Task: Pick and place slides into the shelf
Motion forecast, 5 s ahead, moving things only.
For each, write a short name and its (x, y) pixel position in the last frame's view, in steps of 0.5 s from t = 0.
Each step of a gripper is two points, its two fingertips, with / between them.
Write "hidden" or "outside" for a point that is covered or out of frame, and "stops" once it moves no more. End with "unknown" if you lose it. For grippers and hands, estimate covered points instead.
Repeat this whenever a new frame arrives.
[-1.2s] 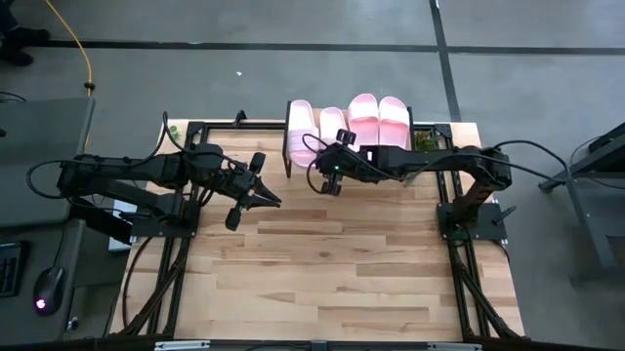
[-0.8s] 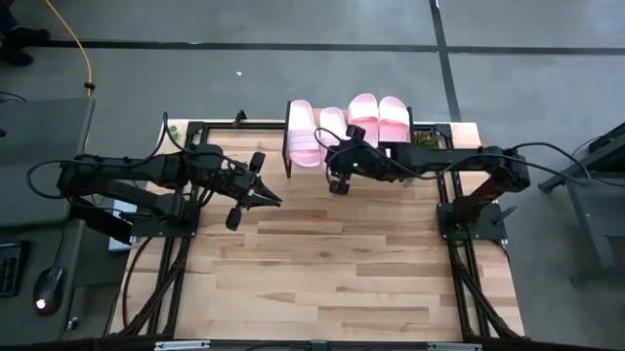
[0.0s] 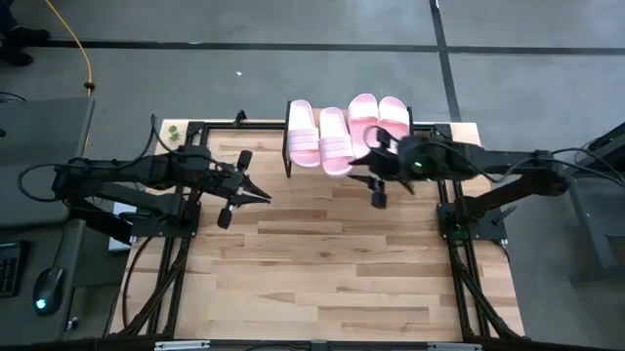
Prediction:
robot's left gripper: (272, 199)/(271, 201) (264, 198)/(264, 200) (265, 196)/(265, 198) (251, 196)/(250, 198) (242, 199)/(241, 200) (240, 198)/(240, 199) (241, 199)/(240, 201) (241, 200)/(241, 201) (242, 201)/(242, 202) (249, 203)/(248, 205) (250, 206)/(250, 207)
robot's right gripper: (346, 174)/(347, 163) (374, 184)/(375, 174) (387, 188)/(387, 178) (394, 195)/(393, 185) (397, 198)/(396, 189) (398, 206)/(397, 196) (395, 205)/(395, 196) (399, 210)/(397, 200) (397, 209)/(396, 199) (392, 213)/(391, 204) (387, 219)/(386, 210)

